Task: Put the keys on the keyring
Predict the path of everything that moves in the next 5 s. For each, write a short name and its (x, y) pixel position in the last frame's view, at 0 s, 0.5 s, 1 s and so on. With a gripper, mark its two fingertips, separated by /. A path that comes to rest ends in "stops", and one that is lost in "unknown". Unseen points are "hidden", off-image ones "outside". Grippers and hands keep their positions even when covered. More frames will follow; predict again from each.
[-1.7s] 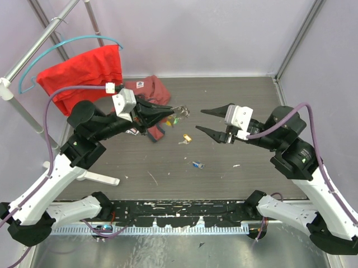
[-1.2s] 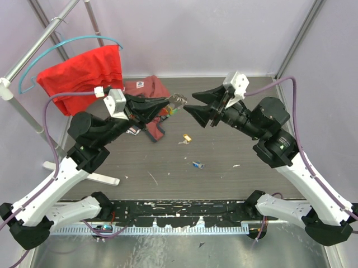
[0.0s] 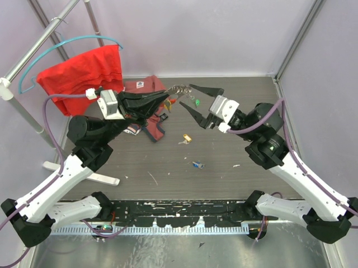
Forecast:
red-handled metal keyring with tagged keys: (177, 95) (177, 95) (177, 95) (177, 95) (177, 96) (178, 100) (177, 114) (174, 116) (173, 110) stops
robot's left gripper: (167, 92)/(167, 92) (168, 92)/(168, 92) (168, 92)/(168, 92) (168, 93)/(168, 93) (169, 93)/(169, 93) (170, 97)/(170, 97) (175, 120)/(175, 120) (172, 122)/(172, 122) stops
robot's right gripper: (181, 101)/(189, 85) (175, 95)/(184, 80) (175, 92)/(183, 80) (176, 91)/(184, 80) (179, 96)/(185, 86) (184, 97)/(188, 89) (192, 119)/(195, 108) (191, 124)/(194, 114) (181, 136)/(183, 120) (180, 132)/(182, 119) (180, 131)/(182, 122)

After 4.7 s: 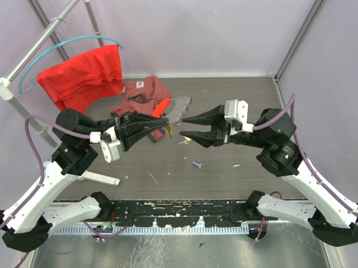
red-handled metal keyring with tagged keys: (173, 110) (175, 111) (176, 111) (175, 111) (175, 111) (175, 114) (184, 138) stops
robot's left gripper: (169, 121)/(169, 121) (169, 121)/(169, 121) (169, 121)/(169, 121) (170, 121)/(170, 121) (171, 121)/(171, 121) (171, 121)/(171, 121) (168, 120)/(170, 130) (175, 110)/(177, 119) (180, 114)/(182, 121) (182, 118)/(182, 122) (183, 120)/(183, 123)
robot's right gripper: (180, 131)/(182, 120) (180, 130)/(181, 122) (182, 131)/(183, 123) (181, 130)/(183, 121) (178, 126)/(179, 121) (183, 117)/(183, 117) (190, 113)/(190, 113) (186, 119)/(186, 119) (185, 120)/(185, 120) stops

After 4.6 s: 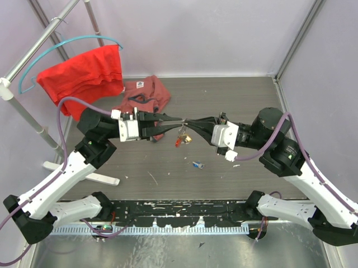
red-handled metal keyring with tagged keys: (182, 136) (182, 137) (181, 139) (180, 139) (181, 139) (185, 134) (180, 124) (178, 125) (184, 145) (184, 150) (183, 150)
robot's left gripper: (182, 120)/(182, 124) (183, 120)/(183, 123) (183, 122)/(183, 123) (183, 123)/(183, 123) (183, 123)/(183, 123) (171, 112)/(173, 120) (177, 105)/(180, 117) (179, 106)/(182, 116) (180, 127)/(179, 131) (184, 127)/(183, 133) (184, 132)/(183, 136)
robot's right gripper: (185, 122)/(185, 121) (184, 123)/(184, 122) (183, 122)/(183, 122) (183, 122)/(183, 121) (185, 121)/(185, 121) (185, 115)/(185, 115) (184, 106)/(184, 105) (184, 111)/(184, 111) (187, 128)/(187, 128) (185, 134)/(185, 133) (185, 134)/(185, 134)

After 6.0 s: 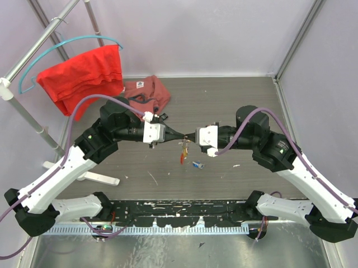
red-handled metal keyring with tagged keys: (183, 151) (184, 150) (184, 149) (183, 147) (181, 144) (182, 144) (181, 145) (178, 145) (181, 146) (185, 147) (186, 146)
robot's left gripper: (185, 137)/(185, 137) (184, 135)/(184, 135) (183, 135)/(183, 135) (182, 128)/(183, 131) (181, 123)/(181, 126) (180, 123)/(181, 127) (182, 125)/(183, 129) (184, 128)/(184, 131) (183, 131)/(183, 132) stops
robot's right gripper: (185, 137)/(185, 136) (185, 138)/(185, 135) (185, 135)/(185, 135) (186, 132)/(186, 132) (186, 128)/(186, 128) (187, 126)/(187, 126) (183, 128)/(183, 128) (182, 130)/(182, 130) (184, 131)/(184, 131) stops

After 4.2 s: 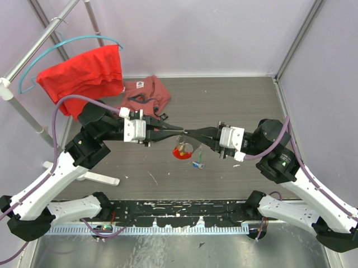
red-handled metal keyring with tagged keys: (185, 147) (186, 146) (186, 146) (186, 145) (184, 143) (182, 140) (183, 140) (183, 144) stops
robot's left gripper: (183, 130)/(183, 132) (185, 131)/(185, 131) (184, 132)/(184, 132) (184, 131)/(184, 131) (185, 130)/(185, 131) (179, 119)/(180, 122) (181, 117)/(181, 122) (182, 121)/(182, 124) (182, 124)/(182, 127) (182, 125)/(182, 129) (185, 128)/(185, 131)
robot's right gripper: (184, 132)/(184, 132) (184, 132)/(184, 132) (184, 133)/(184, 131) (185, 132)/(185, 130) (186, 130)/(186, 130) (186, 123)/(186, 123) (186, 121)/(186, 121) (185, 126)/(185, 126) (185, 129)/(185, 129) stops

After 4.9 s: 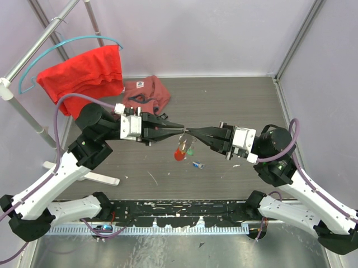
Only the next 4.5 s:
robot's left gripper: (184, 128)/(184, 131) (186, 130)/(186, 130) (186, 131)/(186, 131) (184, 131)/(184, 131) (179, 133)/(179, 133) (180, 133)/(180, 133) stops
robot's right gripper: (187, 129)/(187, 129) (186, 130)/(186, 130) (186, 132)/(187, 128) (192, 134)/(193, 127) (195, 136)/(196, 129) (185, 135)/(186, 128) (185, 135)/(185, 131) (183, 133)/(183, 133) stops

